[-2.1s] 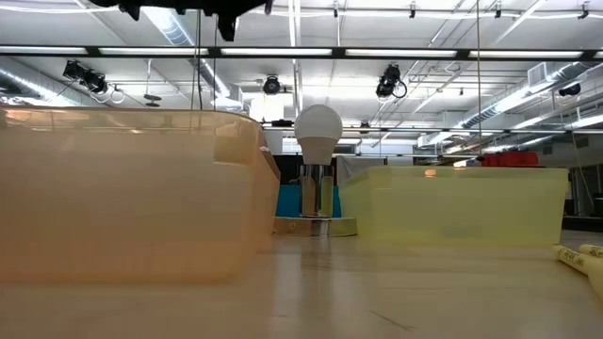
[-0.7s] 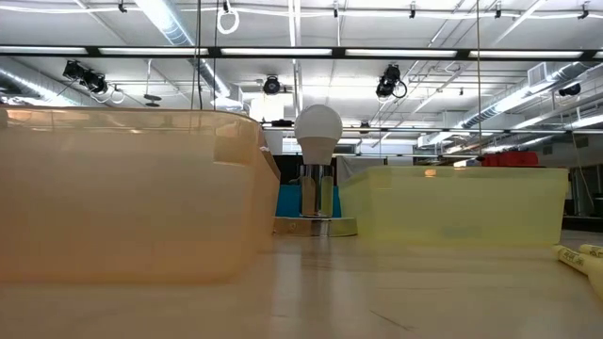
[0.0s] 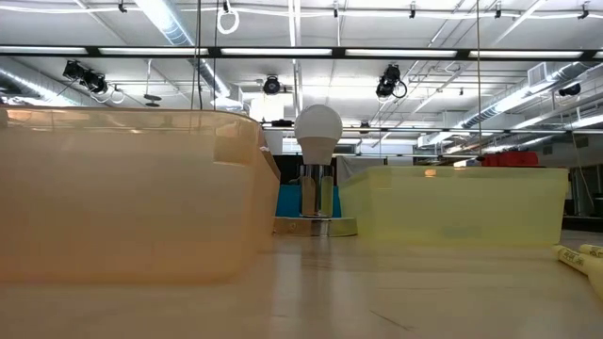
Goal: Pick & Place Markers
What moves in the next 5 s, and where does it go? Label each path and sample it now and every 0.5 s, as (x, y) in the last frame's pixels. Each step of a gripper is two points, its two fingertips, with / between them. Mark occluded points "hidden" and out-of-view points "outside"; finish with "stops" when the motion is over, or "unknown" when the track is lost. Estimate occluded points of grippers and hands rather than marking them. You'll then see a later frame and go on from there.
gray marker: hidden hidden hidden hidden hidden hidden hidden (427, 29) (429, 61) (430, 103) (434, 141)
robot's right gripper: outside outside outside outside outside outside outside (436, 36)/(438, 36) (440, 49)/(442, 50) (432, 96)/(434, 96) (444, 162)/(445, 162)

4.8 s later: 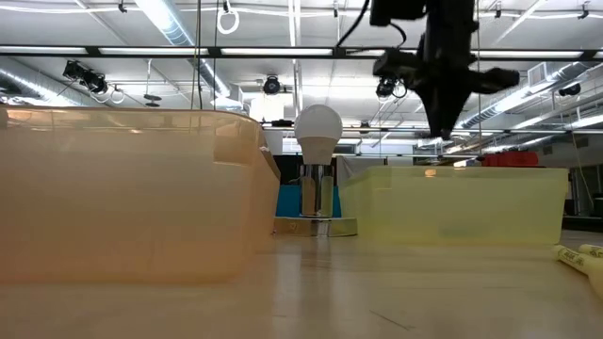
robot's right gripper: (438, 138)/(440, 138) (439, 184)/(440, 184) (429, 219)/(430, 219) (426, 219)/(443, 219) (430, 216)/(445, 216) (419, 180)/(434, 184) (420, 169)/(439, 175) (437, 142)/(454, 144) (417, 84)/(435, 91) (451, 77)/(477, 82) (508, 42)/(544, 48)

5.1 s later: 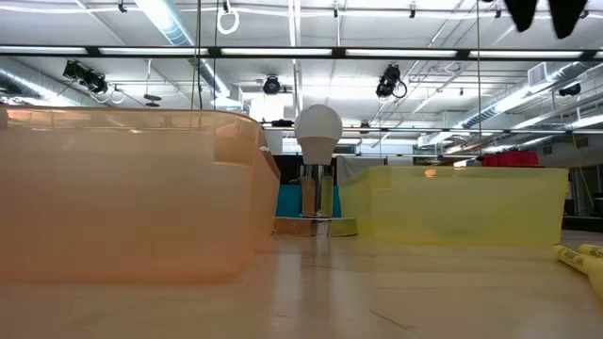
robot's right gripper: (524, 34)/(562, 39) outside outside outside outside outside outside outside outside outside outside

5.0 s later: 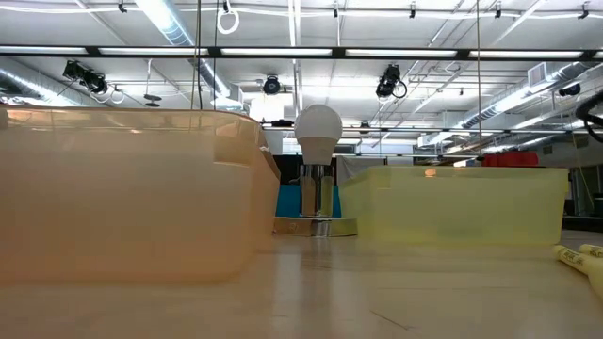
blue marker: hidden hidden hidden (580, 113) (534, 97) (444, 77) (394, 52) (377, 22) (367, 2) hidden hidden
robot's right gripper: outside outside outside outside (486, 85)/(489, 90) (403, 49)/(404, 54) (373, 29)/(373, 35) outside/(361, 5) outside outside outside

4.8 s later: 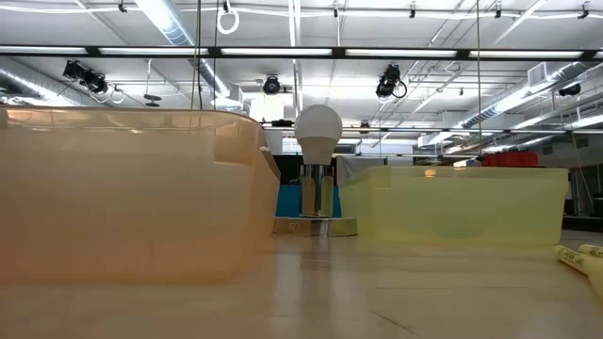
blue marker: hidden hidden hidden hidden hidden hidden hidden hidden (168, 3) (115, 8) (109, 24)
robot's left gripper: outside outside outside outside outside outside outside outside outside (97, 5)/(112, 3) (102, 38)/(118, 38)

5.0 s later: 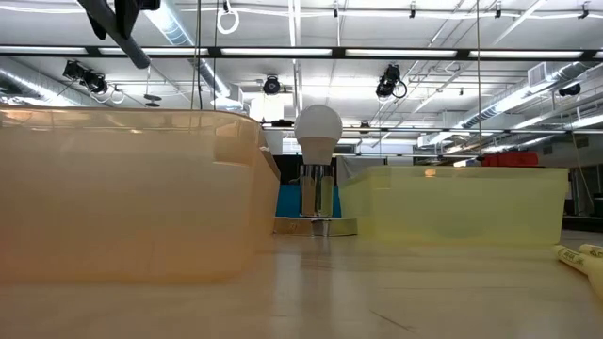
blue marker: (109, 24) (113, 59) hidden hidden hidden hidden hidden hidden hidden hidden hidden
robot's left gripper: (102, 38)/(118, 38) (104, 73)/(121, 74) (108, 146)/(126, 146) (85, 211)/(106, 210) (88, 224)/(115, 223) (64, 222)/(147, 217) (169, 148)/(222, 124) (229, 87)/(250, 57) (275, 4)/outside outside outside

